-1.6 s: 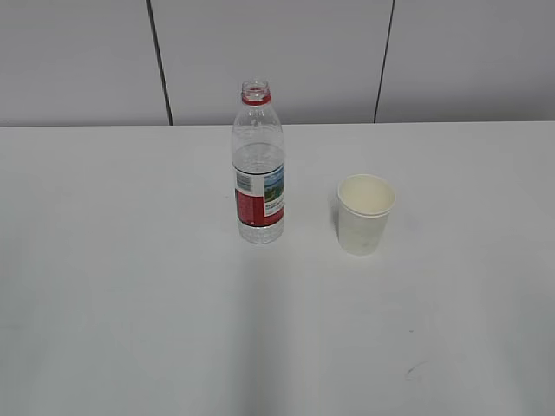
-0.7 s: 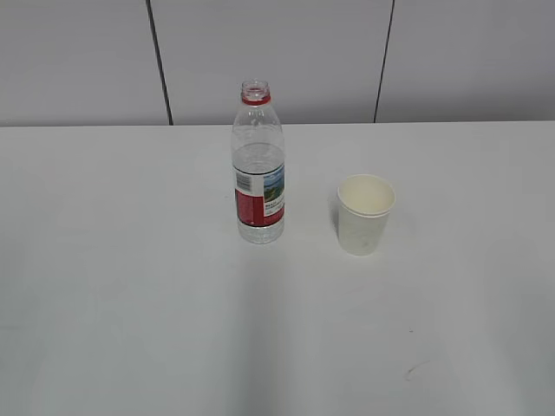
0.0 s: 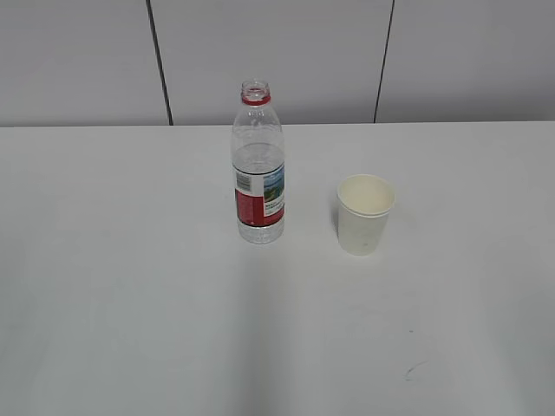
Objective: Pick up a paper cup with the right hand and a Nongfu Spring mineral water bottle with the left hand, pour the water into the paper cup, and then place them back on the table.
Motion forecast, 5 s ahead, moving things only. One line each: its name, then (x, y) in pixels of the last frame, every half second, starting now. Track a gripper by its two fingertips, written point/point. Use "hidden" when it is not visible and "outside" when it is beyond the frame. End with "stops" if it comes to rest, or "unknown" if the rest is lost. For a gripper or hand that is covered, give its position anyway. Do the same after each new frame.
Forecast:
robot's left gripper: outside outside outside outside/(26, 64) (80, 152)/(116, 158) (134, 191)/(171, 204) (171, 192)/(203, 209) (195, 190)/(224, 209) (195, 191)/(224, 210) (196, 192)/(225, 211) (207, 195)/(236, 217)
robot's right gripper: outside outside outside outside (458, 171)/(506, 156) (405, 226)/(444, 207) (380, 240)/(414, 221) (371, 263)/(403, 245) (350, 247)/(380, 226) (341, 237)/(370, 215) (342, 231)/(368, 213)

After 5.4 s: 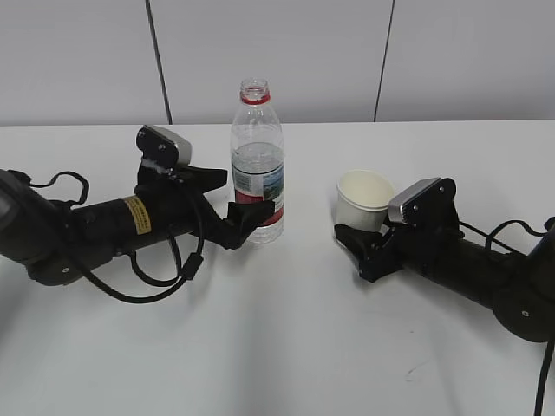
clear water bottle with red label: (258, 169) (256, 167) (253, 151) (248, 124) (247, 109) (253, 109) (260, 116) (258, 121) (257, 124) (255, 127) (252, 128)
white paper cup: (362, 210) (362, 207) (358, 200) (351, 190) (347, 186) (346, 185) (344, 185) (343, 188) (342, 198) (342, 208) (339, 212)
robot's left gripper: (234, 182)/(265, 205) (252, 191)/(275, 206) (250, 187)/(266, 197) (229, 151)/(245, 168) (224, 125)/(236, 145) (226, 103)/(232, 127) (241, 99)/(242, 125) (236, 99)/(235, 124) stops
robot's right gripper: (342, 231)/(368, 213) (342, 231)/(368, 213) (336, 224)/(358, 206) (328, 208)/(349, 187) (328, 214)/(349, 193) (329, 212)/(348, 192) (325, 212)/(344, 191) (325, 212)/(343, 190) (327, 221)/(343, 199) (328, 233)/(344, 210) (327, 237)/(341, 212)

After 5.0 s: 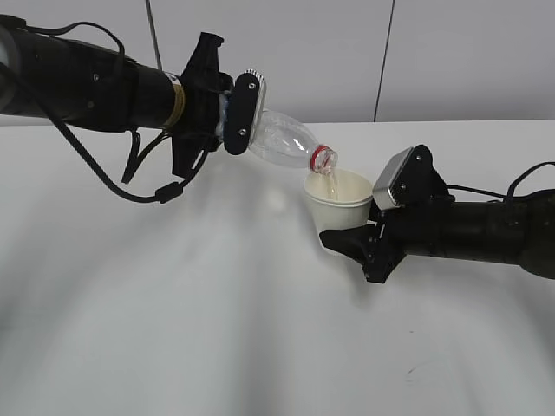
white paper cup: (339, 211) (338, 214) (337, 215) (336, 217) (336, 218) (337, 218) (339, 222) stops
robot's right gripper: (327, 237)/(342, 213) (326, 239)/(340, 214) (325, 242)/(339, 216) (325, 243)/(339, 217) (325, 243)/(339, 218) (325, 243)/(339, 218) (329, 248)/(342, 222) stops

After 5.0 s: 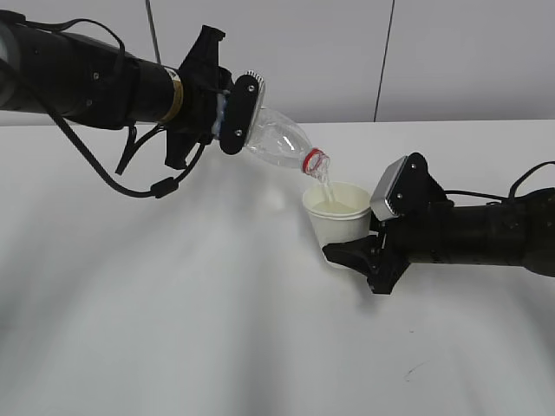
clear water bottle with red label: (247, 127) (252, 123) (257, 94) (252, 98) (229, 105) (237, 138) (245, 163) (246, 181) (247, 188) stops
white paper cup: (339, 224) (340, 220) (343, 192) (367, 148) (388, 131) (379, 140) (372, 154) (370, 166) (368, 174) stops
robot's left gripper: (232, 92)/(225, 116) (233, 92)/(228, 117) (224, 102)/(234, 124) (231, 132)/(247, 146) (224, 136)/(243, 147) (220, 164)/(238, 175) (247, 191)/(264, 203) (247, 205)/(264, 218) (243, 205)/(269, 225) (243, 205)/(272, 228) (196, 220)/(229, 241)
robot's right gripper: (329, 250)/(343, 225) (329, 245)/(343, 220) (328, 215)/(345, 193) (346, 175)/(368, 157) (366, 156)/(392, 142) (359, 160)/(384, 147) (354, 175)/(378, 162) (352, 190)/(375, 178) (348, 185)/(377, 172) (348, 193)/(379, 179) (374, 216)/(409, 206)

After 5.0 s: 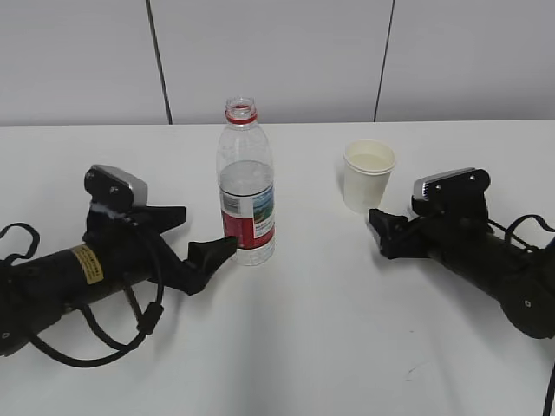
robot's left gripper: (196, 220)/(229, 241) (74, 185)/(118, 194) (26, 155)/(72, 158) outside/(31, 134) outside/(10, 144) outside outside outside outside outside outside
robot's right gripper: (374, 216)/(409, 206) (464, 192)/(507, 188) (499, 184)/(542, 183) (533, 180)/outside (538, 193)/outside (529, 182)/outside outside outside outside outside outside

